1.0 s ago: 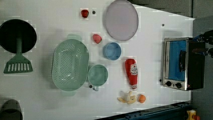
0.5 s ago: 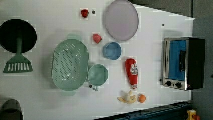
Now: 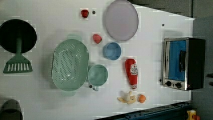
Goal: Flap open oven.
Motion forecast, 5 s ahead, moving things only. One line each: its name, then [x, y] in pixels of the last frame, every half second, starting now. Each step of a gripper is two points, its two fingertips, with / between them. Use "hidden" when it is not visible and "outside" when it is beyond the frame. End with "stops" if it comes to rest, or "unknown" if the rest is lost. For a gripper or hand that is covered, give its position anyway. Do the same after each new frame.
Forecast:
blue oven door with black handle: [177, 61] [177, 61] [177, 61] [177, 61] [177, 61] [177, 61] [177, 61] [177, 61] [173, 61] [168, 60] [163, 60]
robot gripper: [206, 76]/[209, 84] [194, 79]/[196, 83] [196, 72]/[196, 74] [195, 66]/[195, 68] [190, 64]/[190, 66] [184, 62]/[184, 64] [182, 61]/[182, 63] [181, 61]/[181, 63] [175, 60]/[175, 62] [167, 60]/[167, 62] [158, 59]/[158, 61]

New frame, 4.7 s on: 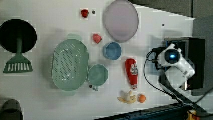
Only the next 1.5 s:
blue oven door with black handle: [166, 60] [161, 60] stops
robot gripper: [163, 60]/[163, 62] [153, 59]/[153, 61] [152, 58]/[152, 60] [154, 53]/[153, 58]

